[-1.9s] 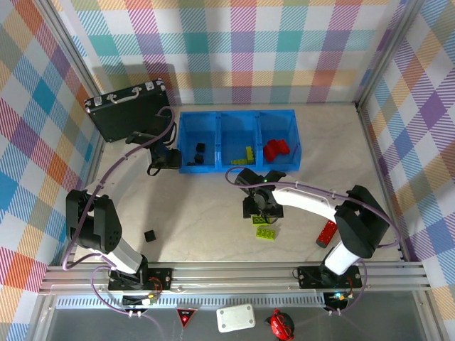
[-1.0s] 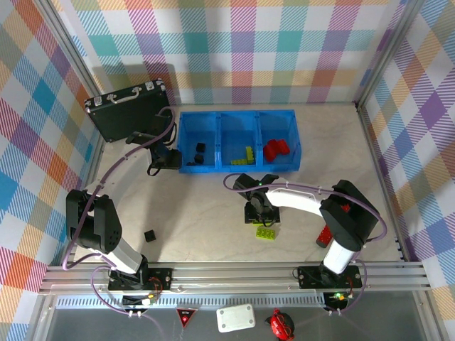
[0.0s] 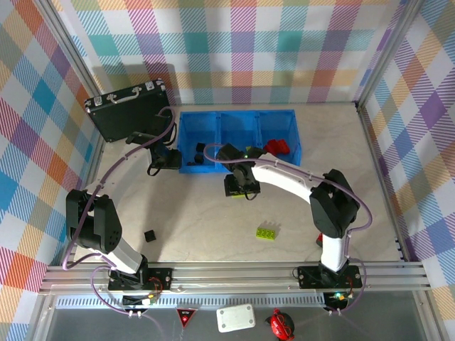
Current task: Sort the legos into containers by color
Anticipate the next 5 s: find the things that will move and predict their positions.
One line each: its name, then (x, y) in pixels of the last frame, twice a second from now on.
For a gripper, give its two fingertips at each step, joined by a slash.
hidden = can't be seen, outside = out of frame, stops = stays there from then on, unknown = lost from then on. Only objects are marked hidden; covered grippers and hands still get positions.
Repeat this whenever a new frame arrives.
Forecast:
lime green lego brick: (240, 193) (239, 171) (238, 157) stops
robot's right gripper: (233, 192)/(250, 190) (230, 162)/(246, 161) (228, 156)/(243, 156) (228, 161)/(243, 160) (228, 160)/(244, 160) (228, 153)/(244, 153) (233, 155)/(251, 155) (242, 183)/(260, 182) (252, 214)/(270, 214) (259, 225)/(278, 228) (257, 229)/(277, 233)

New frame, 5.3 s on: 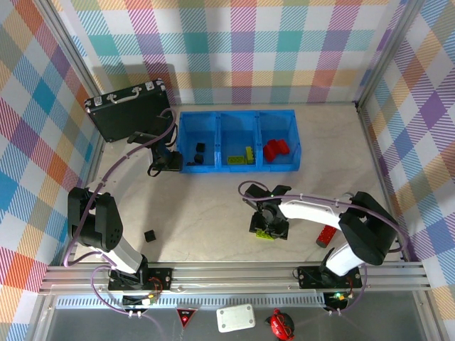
lime green lego brick: (266, 234) (264, 234) (264, 233) (264, 233) (257, 224) (245, 198) (244, 172) (238, 156) (235, 149) (236, 151) (235, 153)
robot's right gripper: (257, 232)/(277, 236) (256, 232)/(275, 235) (255, 234)/(275, 237) (255, 234)/(273, 236) (252, 227)/(268, 228) (238, 200)/(254, 200) (236, 175)/(251, 174) (231, 157)/(245, 157) (228, 150)/(242, 150) stops

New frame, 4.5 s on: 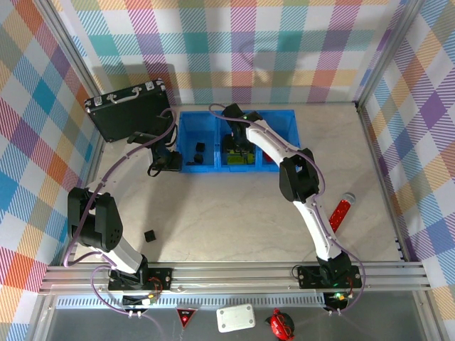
small black lego brick: (150, 236) (150, 236) (150, 236) (150, 236) (150, 236) (150, 236) (152, 234) (153, 233) (154, 231) (161, 207) (168, 184)
robot's left gripper: (164, 166)/(176, 166) (164, 167)/(176, 167) (165, 166)/(176, 167) (158, 179)/(170, 177) (143, 209)/(156, 204) (142, 235)/(157, 224) (148, 240)/(159, 231) (150, 236)/(158, 229) (150, 234)/(158, 228) (152, 208)/(161, 203) (158, 175)/(168, 172)
robot's right gripper: (228, 151)/(243, 151) (227, 149)/(244, 149) (228, 139)/(245, 140) (237, 152)/(254, 152) (240, 165)/(257, 165) (240, 174)/(257, 173) (239, 174)/(255, 174) (239, 175)/(255, 175) (240, 177)/(256, 177) (242, 177)/(259, 176) (249, 181)/(266, 180)

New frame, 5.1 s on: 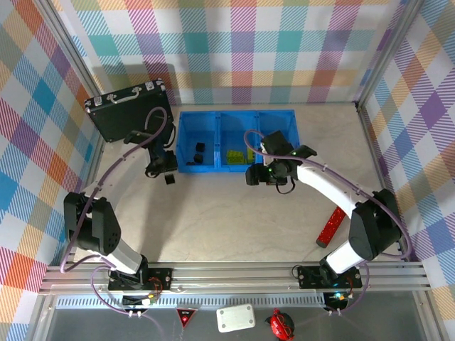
robot's left gripper: (160, 170)/(169, 168) (167, 153)/(177, 152) (159, 163)/(169, 161) (160, 182)/(171, 179) (161, 182)/(167, 181) (160, 164)/(165, 163) (184, 143)/(189, 142) (197, 140)/(202, 140) (196, 137)/(201, 136) (196, 134)/(204, 134) (185, 135)/(200, 133)
robot's right gripper: (250, 181)/(267, 180) (255, 182)/(273, 183) (260, 188)/(278, 189) (260, 188)/(278, 190) (261, 188)/(278, 190) (261, 189)/(279, 191) (261, 188)/(279, 190) (264, 191)/(282, 192) (268, 194)/(286, 196) (270, 196)/(289, 199) (279, 187)/(306, 188)

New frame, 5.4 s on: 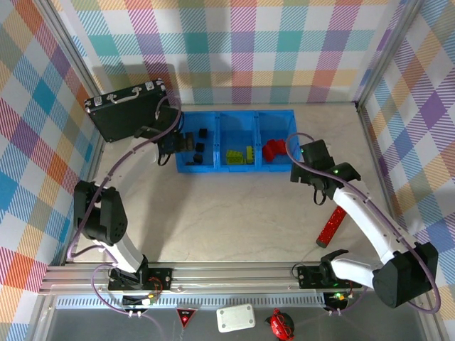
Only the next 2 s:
robot's left gripper: (160, 145)/(186, 142) (131, 179)/(156, 171) (130, 178)/(153, 170) (136, 170)/(159, 164) (145, 169)/(168, 167)
robot's right gripper: (300, 171)/(328, 174) (317, 177)/(343, 183) (316, 167)/(340, 174) (304, 162)/(328, 164) (303, 164)/(327, 165)

